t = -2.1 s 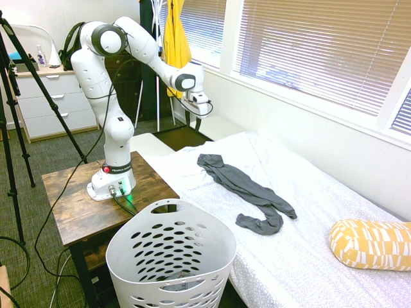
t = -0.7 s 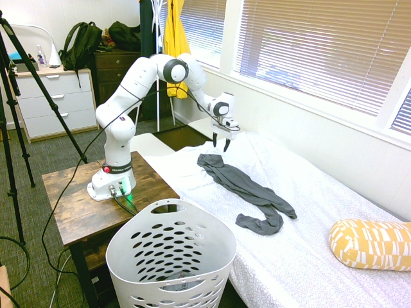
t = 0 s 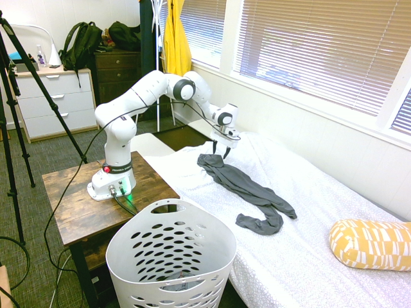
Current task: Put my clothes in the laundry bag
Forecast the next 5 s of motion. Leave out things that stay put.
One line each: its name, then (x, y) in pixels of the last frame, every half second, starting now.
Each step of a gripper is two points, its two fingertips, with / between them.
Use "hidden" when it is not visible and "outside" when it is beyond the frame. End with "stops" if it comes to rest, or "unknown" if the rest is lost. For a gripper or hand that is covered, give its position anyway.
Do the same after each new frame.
dark gray garment: (249, 192) (249, 192) (249, 192) (249, 192) (249, 192) (249, 192) (249, 192) (249, 191) (249, 191) (248, 181) (244, 171)
gripper: (224, 158)/(215, 153) (220, 159)/(211, 154) (220, 160)/(210, 156) (218, 164)/(208, 161) (215, 165)/(206, 162) (215, 165)/(207, 163) (213, 164)/(209, 163) (212, 164)/(211, 164) (215, 158)/(215, 158) (223, 133)/(222, 132) (232, 110)/(232, 110)

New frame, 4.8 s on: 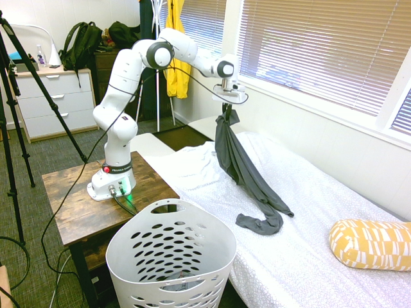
dark gray garment: (248, 175) (239, 165) (229, 155) (214, 173) (198, 195) (188, 215) (192, 228) (197, 239) stops
gripper: (227, 120)/(227, 120) (237, 95)/(237, 95) (235, 81)/(234, 81) (210, 84)/(210, 84) (170, 125)/(169, 125) (155, 185)/(155, 185) (160, 219)/(160, 219) (167, 230)/(164, 227) (193, 203)/(185, 199) (205, 172)/(194, 167) (207, 173)/(197, 170)

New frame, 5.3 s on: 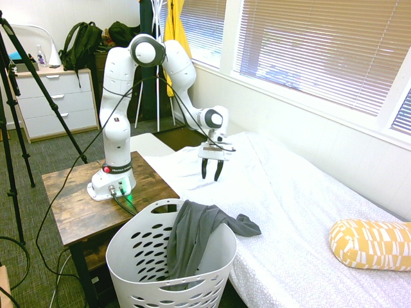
dark gray garment: (198, 239) (198, 239) (199, 239) (199, 239) (199, 239) (200, 238) (202, 235) (210, 219) (186, 235) (163, 251) (156, 270)
gripper: (217, 180)/(206, 178) (218, 203)/(207, 200) (218, 218)/(207, 215) (220, 218)/(210, 215) (220, 217)/(214, 215) (219, 213)/(216, 213) (220, 201)/(220, 201) (227, 161)/(227, 161) (203, 142)/(203, 142) (165, 192)/(165, 192) (155, 241)/(155, 241)

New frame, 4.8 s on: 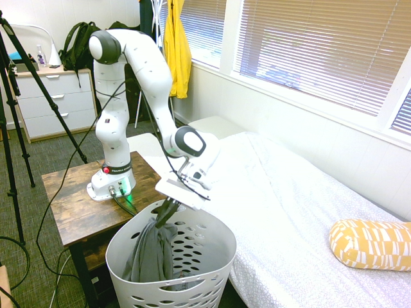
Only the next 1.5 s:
dark gray garment: (152, 259) (162, 284) (166, 293) (166, 293)
gripper: (157, 227)/(157, 227) (160, 247)/(157, 245) (205, 195)/(197, 192) (202, 150)/(196, 145)

